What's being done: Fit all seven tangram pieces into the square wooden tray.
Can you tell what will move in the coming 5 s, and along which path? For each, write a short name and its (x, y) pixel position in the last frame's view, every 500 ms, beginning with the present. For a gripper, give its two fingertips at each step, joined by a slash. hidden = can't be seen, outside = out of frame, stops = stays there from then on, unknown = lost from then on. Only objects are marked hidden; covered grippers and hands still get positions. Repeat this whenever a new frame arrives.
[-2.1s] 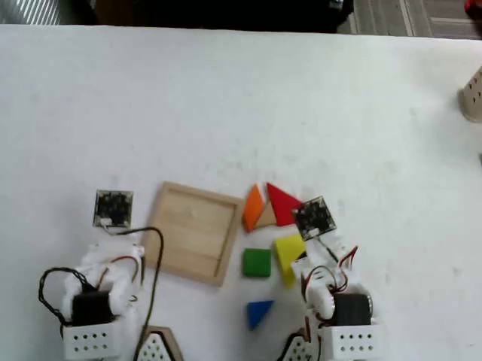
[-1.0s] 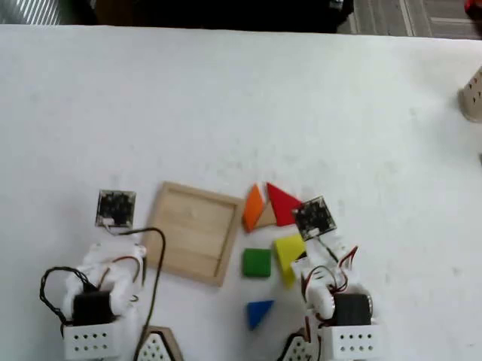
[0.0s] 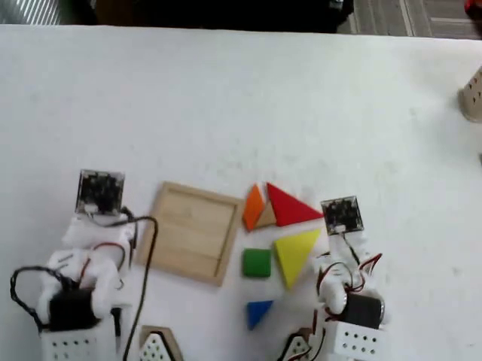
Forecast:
square wooden tray: (193, 232) (193, 232) (190, 227) (188, 222) (175, 216) (148, 211) (151, 221) (151, 222) (151, 223) (143, 223) (133, 223)
left gripper: (108, 248)/(120, 250) (143, 228)/(162, 234) (143, 222)/(158, 226) (143, 215)/(155, 218) (131, 212)/(141, 213) (102, 214)/(113, 212) (105, 224)/(117, 223) (105, 225)/(127, 223) (105, 226)/(133, 225) (98, 228)/(121, 225) (89, 229)/(104, 226)
right gripper: (324, 259)/(333, 257) (319, 262)/(328, 258) (319, 262)/(328, 258) (319, 262)/(328, 258) (319, 262)/(328, 258) (319, 262)/(328, 258) (319, 262)/(328, 258) (315, 256)/(328, 245) (308, 246)/(328, 226) (286, 250)/(307, 229) (260, 257)/(280, 238)

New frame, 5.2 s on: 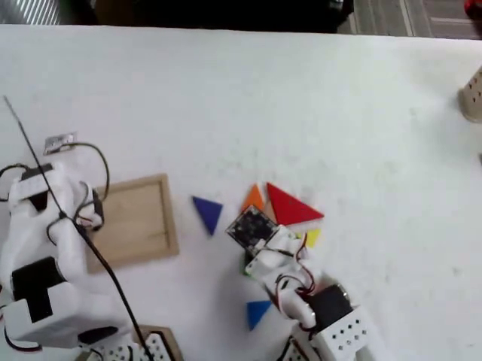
square wooden tray: (130, 223) (133, 224) (154, 226) (160, 226) stops
purple triangle: (209, 212) (209, 212) (212, 213) (215, 216) hidden hidden (225, 225) (236, 245) (238, 248) (240, 250) (242, 250)
left gripper: (86, 230)/(97, 226) (89, 229)/(100, 227) (110, 226)/(121, 226) (114, 224)/(135, 224) (114, 222)/(136, 222) stops
right gripper: (249, 259)/(270, 241) (249, 261)/(270, 243) (246, 253)/(266, 235) (222, 242)/(241, 224) (215, 235)/(235, 215) (209, 229)/(230, 208) (215, 227)/(236, 208) (221, 228)/(240, 212) (225, 244)/(244, 225) (229, 259)/(249, 238) (233, 252)/(253, 232)

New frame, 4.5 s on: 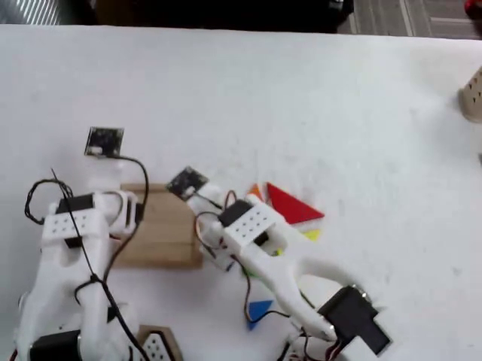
green square: (257, 263) (258, 264) (260, 265) hidden (260, 265) (260, 265) (260, 265) (261, 266) (262, 268) stops
right gripper: (229, 259)/(249, 238) (233, 252)/(253, 232) (235, 247)/(255, 229) (232, 256)/(252, 237) (234, 252)/(254, 234) (236, 247)/(256, 231) (236, 249)/(255, 233) (236, 253)/(254, 239) (237, 257)/(253, 244) stops

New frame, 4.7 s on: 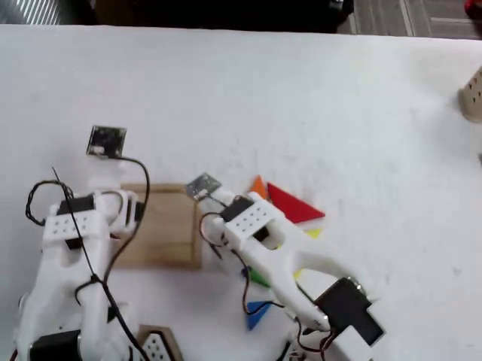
purple triangle: (246, 259) hidden hidden hidden hidden hidden hidden (174, 206) stops
left gripper: (114, 220)/(138, 221) (107, 219)/(131, 219) (100, 218)/(123, 216) (93, 217)/(116, 214) (90, 217)/(114, 212) (90, 217)/(114, 212) (90, 217)/(114, 212) (90, 217)/(114, 212) (87, 213)/(104, 210) (119, 218)/(131, 219) (150, 217)/(160, 220)
right gripper: (238, 262)/(252, 250) (237, 255)/(251, 243) (235, 248)/(249, 236) (234, 241)/(248, 229) (196, 233)/(209, 221) (171, 221)/(184, 208) (174, 213)/(188, 198) (188, 199)/(206, 183) (253, 214)/(271, 203) (304, 229)/(321, 224) (320, 235)/(337, 232)

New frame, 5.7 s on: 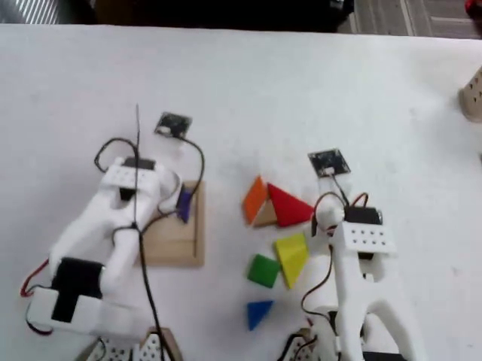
purple triangle: (179, 202) (195, 199) stops
orange parallelogram: (255, 199) (255, 199) (255, 199) (255, 199) (255, 199) (255, 199) (255, 199) (255, 201) (253, 203) (241, 206) (236, 223)
left gripper: (163, 203)/(173, 206) (179, 201)/(189, 204) (127, 194)/(140, 196) (96, 191)/(125, 185) (81, 185)/(115, 174) (84, 188)/(110, 180) (87, 191)/(105, 186) (89, 193)/(103, 190) (91, 193)/(105, 190) (95, 193)/(109, 190) (103, 196)/(117, 193)
right gripper: (320, 235)/(337, 232) (320, 235)/(337, 232) (316, 237)/(333, 233) (316, 237)/(333, 233) (316, 237)/(333, 233) (294, 222)/(311, 219) (271, 207)/(289, 205) (253, 198)/(271, 197) (243, 198)/(262, 197) (240, 197)/(259, 195) (239, 200)/(258, 198)

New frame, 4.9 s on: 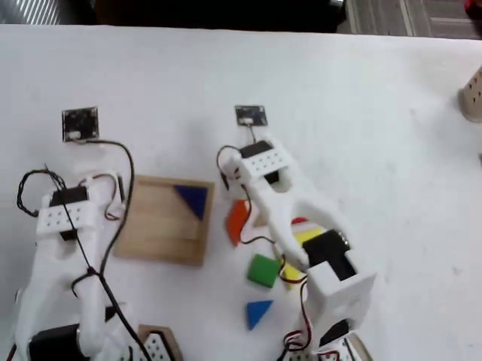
orange parallelogram: (236, 223) (236, 225) (234, 227) (231, 236) (229, 247) hidden hidden (233, 244) (234, 243) (234, 241) hidden
large red triangle: (290, 208) (290, 208) (290, 208) (290, 208) (290, 208) (290, 208) (290, 208) (291, 207) (297, 206) (302, 205) (302, 205)
small tan triangle: (266, 217) (266, 217) hidden hidden hidden (266, 217) (266, 217) hidden hidden hidden (272, 202)
left gripper: (102, 196)/(117, 193) (105, 196)/(119, 194) (110, 198)/(124, 196) (110, 198)/(125, 197) (111, 198)/(125, 197) (111, 198)/(126, 198) (112, 198)/(127, 198) (113, 198)/(127, 198) (115, 198)/(129, 199) (117, 199)/(131, 200) (119, 199)/(133, 200)
right gripper: (239, 199)/(258, 198) (242, 202)/(261, 199) (228, 221)/(248, 217) (220, 230)/(239, 223) (214, 233)/(233, 223) (215, 258)/(233, 244) (215, 277)/(234, 261) (215, 262)/(239, 245) (220, 247)/(244, 231) (222, 243)/(243, 230) (218, 243)/(237, 232)

